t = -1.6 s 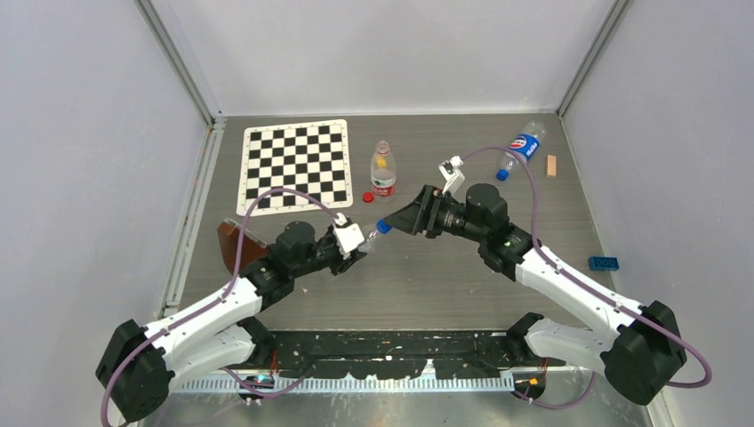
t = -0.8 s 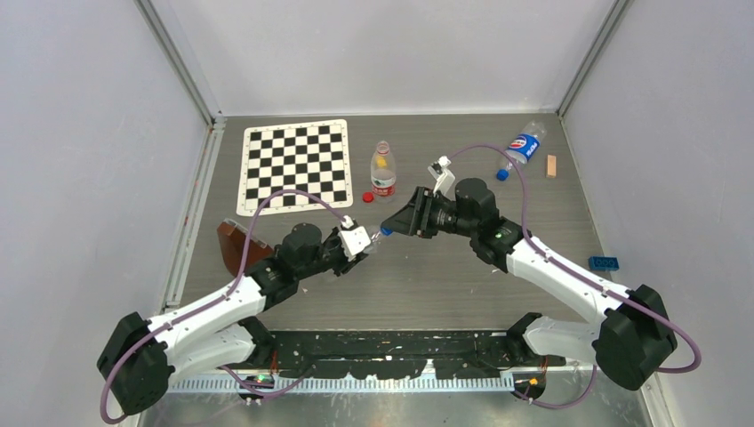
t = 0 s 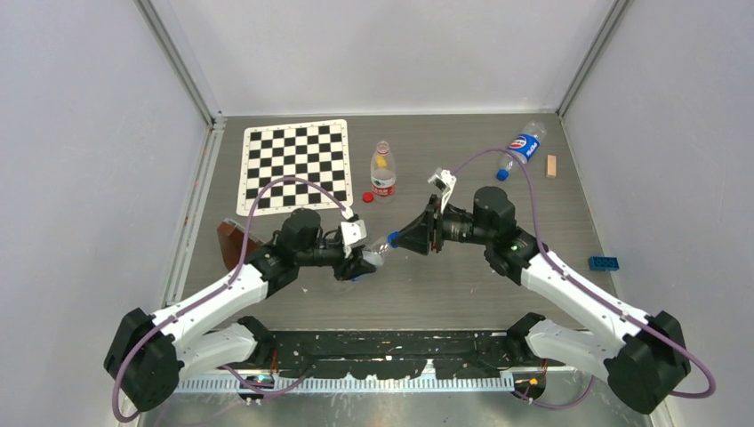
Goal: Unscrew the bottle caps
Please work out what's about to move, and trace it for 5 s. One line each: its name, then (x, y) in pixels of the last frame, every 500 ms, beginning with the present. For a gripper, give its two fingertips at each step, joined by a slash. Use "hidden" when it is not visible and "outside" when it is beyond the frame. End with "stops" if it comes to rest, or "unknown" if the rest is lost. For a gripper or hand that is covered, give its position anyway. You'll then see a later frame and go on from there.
robot's left gripper: (373, 255)/(376, 266) (376, 277)/(376, 289) (367, 249)/(371, 260) (364, 242)/(369, 253) (365, 241)/(370, 253) (365, 242)/(370, 253) (372, 262)/(375, 273) (376, 272)/(377, 283) (374, 252)/(377, 263) (366, 245)/(371, 256) (364, 241)/(369, 253)
robot's right gripper: (393, 241)/(396, 235) (401, 271)/(400, 252) (403, 258)/(410, 236) (391, 221)/(405, 218) (387, 222)/(396, 223) (387, 224)/(392, 224) (393, 248)/(396, 240) (397, 261)/(396, 246) (400, 255)/(407, 230) (395, 219)/(409, 215) (384, 223)/(397, 223)

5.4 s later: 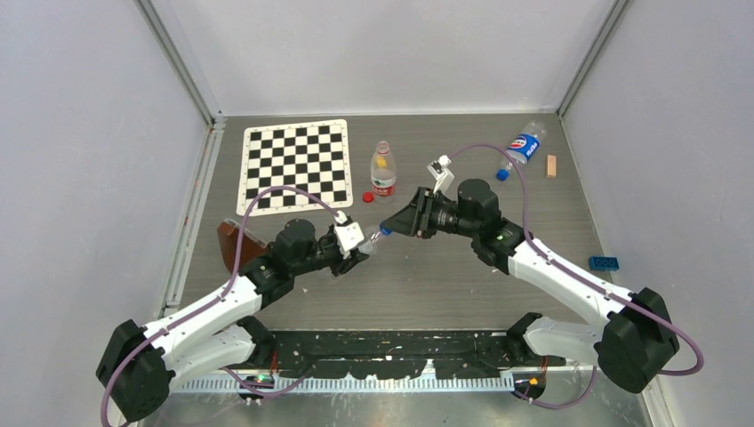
clear bottle with blue label: (358, 251) (360, 265) (362, 277) (358, 275) (355, 261) (356, 251) (356, 249) (356, 249) (358, 257) stops
blue bottle cap: (385, 229) (392, 246) (399, 262) (397, 256) (392, 238) (386, 228) (385, 225) (384, 226) (389, 236) (393, 242) (388, 235)
robot's left gripper: (363, 243)/(369, 254) (368, 252)/(372, 263) (374, 272)/(374, 284) (373, 271)/(372, 283) (364, 253)/(367, 264) (362, 242)/(367, 254) (359, 238)/(365, 249) (359, 238)/(364, 249) (367, 244)/(372, 255) (375, 262)/(375, 274) (367, 250)/(370, 261)
robot's right gripper: (383, 224)/(389, 224) (389, 239)/(393, 234) (399, 267)/(398, 253) (400, 271)/(399, 246) (400, 243)/(412, 221) (391, 208)/(407, 211) (381, 218)/(394, 224) (381, 219)/(387, 222) (388, 226)/(393, 223) (397, 252)/(398, 240) (398, 241)/(408, 218)

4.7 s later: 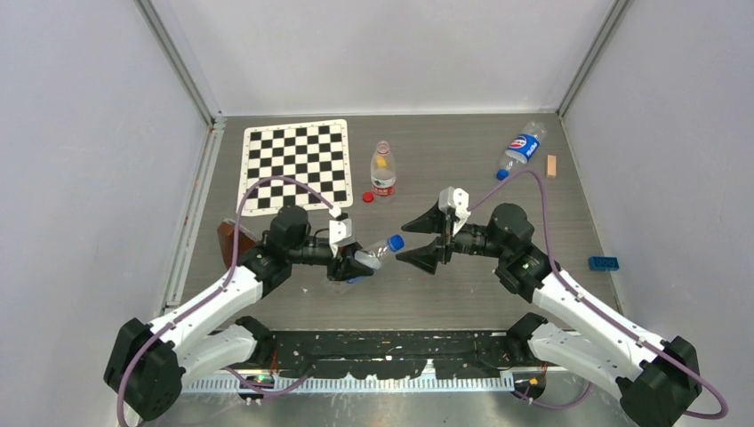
clear bottle with blue label: (359, 265) (351, 255) (350, 251) (352, 251) (352, 251) (352, 251) (358, 269) (359, 281) (357, 276) (351, 258) (348, 246)
blue bottle cap: (395, 242) (382, 229) (381, 225) (383, 228) (382, 229) (382, 230) (393, 252) (399, 268) (397, 260) (385, 236) (377, 222)
robot's left gripper: (373, 259)/(374, 270) (359, 247)/(363, 258) (358, 241)/(363, 252) (359, 242)/(364, 253) (359, 241)/(364, 253) (358, 242)/(364, 253) (374, 260)/(375, 272) (371, 279)/(370, 290) (371, 271)/(370, 283) (356, 248)/(361, 259) (354, 236)/(360, 246)
robot's right gripper: (397, 254)/(402, 227) (397, 221)/(412, 212) (385, 217)/(397, 221) (379, 218)/(388, 222) (379, 224)/(388, 227) (379, 226)/(384, 226) (396, 254)/(397, 243) (400, 274)/(397, 260) (403, 282)/(397, 247) (401, 233)/(417, 209) (390, 203)/(406, 205)

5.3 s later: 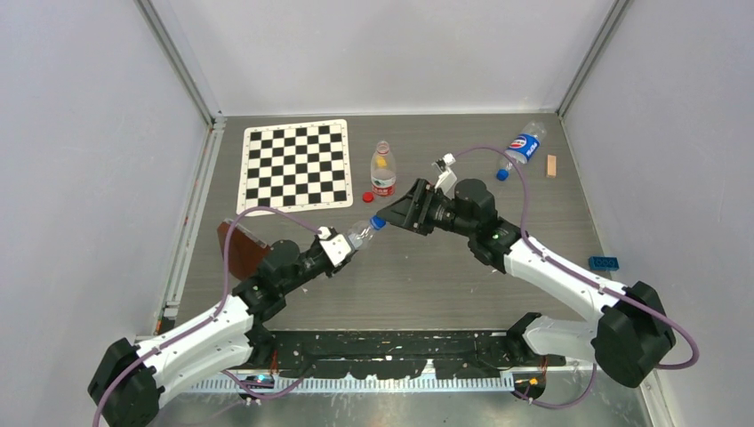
clear bottle with blue label: (350, 243) (350, 243) (352, 247) (355, 261) (355, 269) (344, 249) (338, 241) (336, 239) (337, 239) (339, 240) (343, 242)
blue bottle cap: (378, 221) (377, 222) (381, 225) (388, 240) (391, 250) hidden (418, 204) (412, 197) (404, 193) (397, 194) (395, 195)
robot's left gripper: (352, 235)/(359, 246) (352, 235)/(358, 245) (354, 238)/(360, 249) (366, 253)/(369, 265) (367, 263)/(368, 275) (348, 240)/(354, 251) (343, 232)/(350, 242) (341, 231)/(348, 241) (342, 231)/(349, 241) (344, 234)/(351, 243) (347, 235)/(354, 245)
robot's right gripper: (378, 214)/(390, 220) (373, 216)/(380, 220) (375, 221)/(380, 222) (387, 240)/(389, 232) (392, 250)/(394, 240) (400, 216)/(408, 211) (421, 200)/(430, 202) (408, 189)/(416, 192) (400, 191)/(408, 194) (394, 186)/(410, 194) (404, 191)/(421, 199)

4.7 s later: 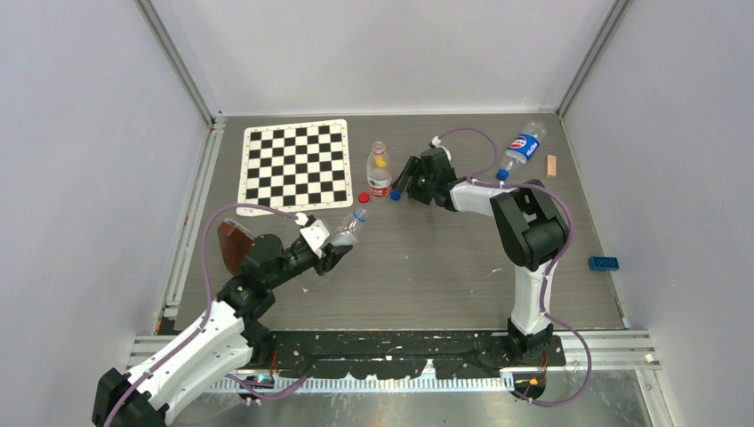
clear bottle with blue label: (339, 241) (345, 243) (356, 246) (357, 249) (359, 253) (394, 225) (424, 188) (417, 174) stops
robot's left gripper: (344, 234)/(351, 243) (350, 237)/(357, 247) (362, 241)/(368, 251) (365, 238)/(370, 248) (360, 231)/(373, 253) (351, 219)/(371, 249) (341, 217)/(364, 246) stops
robot's right gripper: (395, 186)/(410, 194) (416, 194)/(433, 204) (393, 196)/(405, 198) (366, 219)/(380, 216) (368, 218)/(375, 216) (401, 201)/(413, 199) (433, 155)/(445, 156) (422, 146)/(433, 147) (417, 144)/(429, 145) (419, 144)/(431, 144) (413, 145)/(436, 145)

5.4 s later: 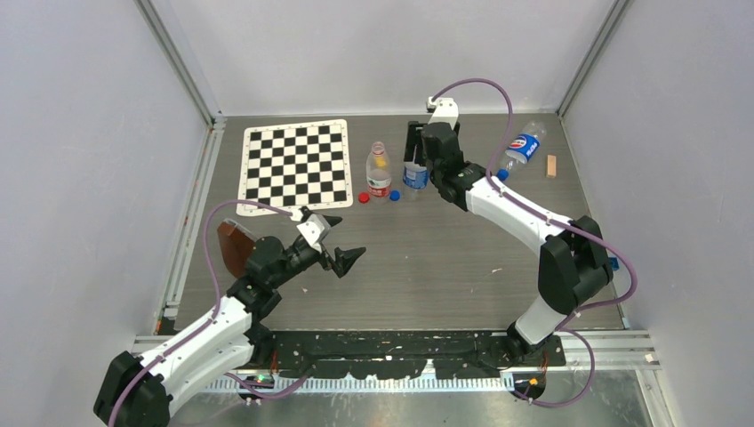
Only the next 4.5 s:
Pepsi bottle with blue cap: (522, 149) (522, 149) (522, 149) (522, 149) (522, 148) (521, 148) (520, 147) (500, 161) (448, 203) (404, 252)
robot's right gripper: (411, 143)/(436, 143) (410, 138)/(439, 139) (489, 115)/(517, 128) (527, 145)/(545, 163) (516, 149)/(532, 166) (514, 151)/(521, 158) (515, 146)/(522, 153) (499, 167)/(506, 172) (446, 213)/(450, 208) (403, 267)/(407, 262)

